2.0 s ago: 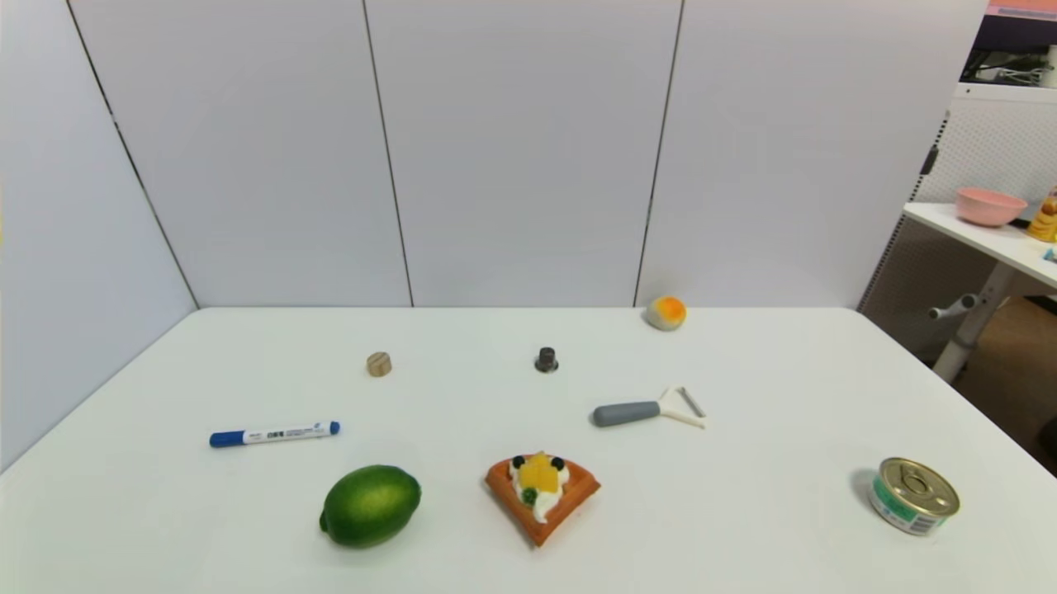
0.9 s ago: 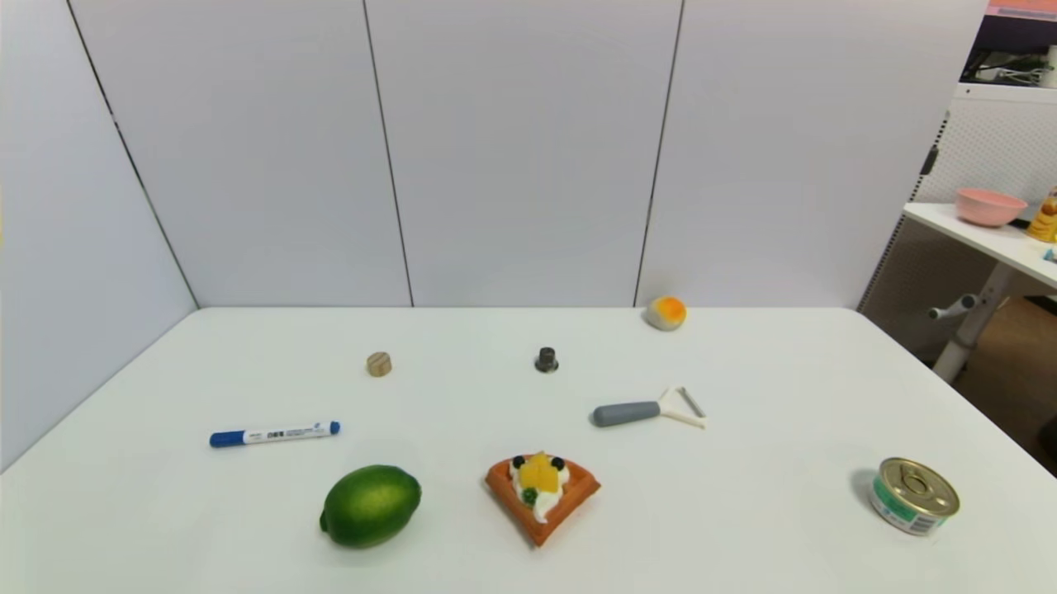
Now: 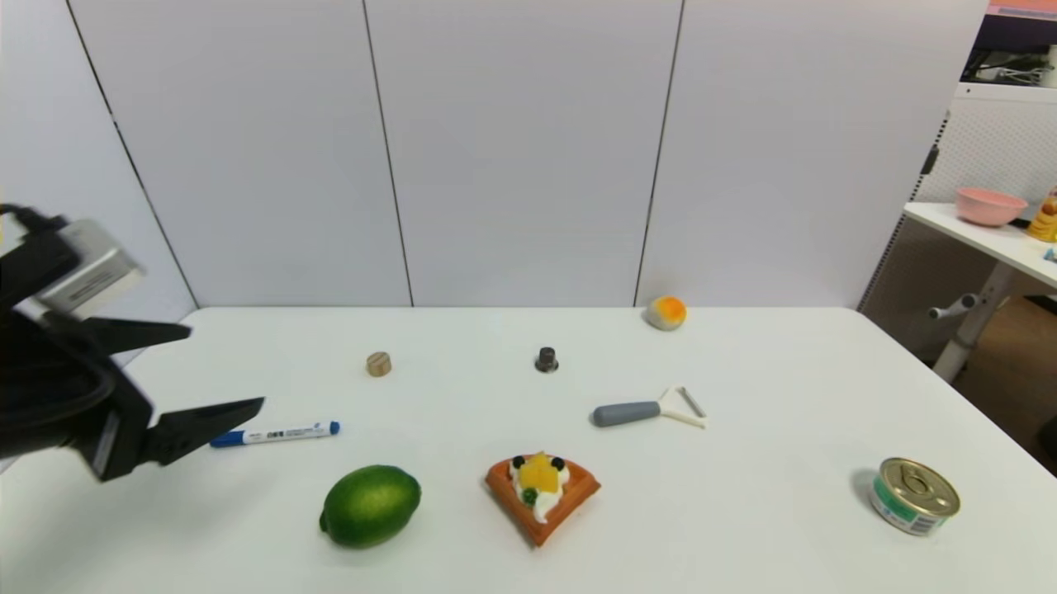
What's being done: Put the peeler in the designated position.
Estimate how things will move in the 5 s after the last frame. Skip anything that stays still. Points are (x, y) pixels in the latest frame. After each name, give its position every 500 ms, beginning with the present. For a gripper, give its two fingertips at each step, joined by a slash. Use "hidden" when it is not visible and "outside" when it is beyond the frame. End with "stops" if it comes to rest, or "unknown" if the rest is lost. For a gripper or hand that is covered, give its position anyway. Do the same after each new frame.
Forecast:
peeler with gray handle: (649, 409) (649, 409) (649, 409) (649, 409) (649, 409) (649, 409) (648, 408) (646, 405) (645, 403) (640, 385) (576, 340)
robot's left gripper: (178, 336)/(253, 407) (468, 273)/(505, 334) (576, 337)/(606, 401) (601, 359)/(630, 420) (611, 363)/(644, 419) (611, 373)/(643, 427) (611, 380)/(643, 435) (612, 385)/(640, 434) (623, 402)/(628, 411) (622, 384)/(627, 394) (554, 340)/(560, 350)

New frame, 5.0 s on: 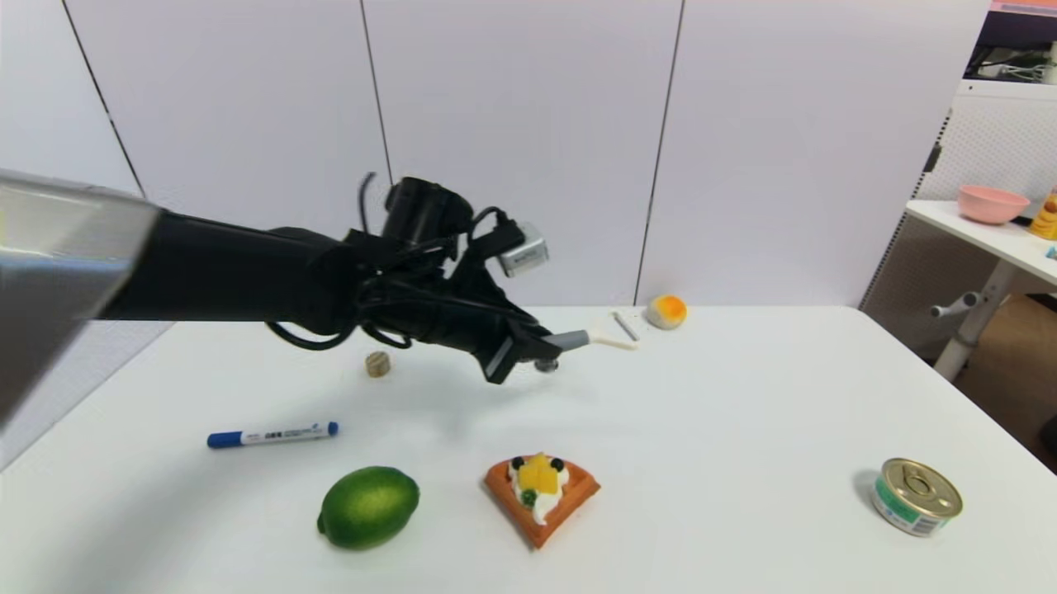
peeler with gray handle: (576, 340) (417, 361) (408, 399) (421, 406) (433, 412) stops
robot's left gripper: (554, 340)/(560, 350) (385, 370)/(389, 381) (382, 400)/(383, 412) (411, 393)/(411, 404) (416, 395)/(415, 420) (412, 348)/(414, 396) (303, 263)/(337, 321) (78, 302)/(184, 335) outside/(33, 469) outside outside

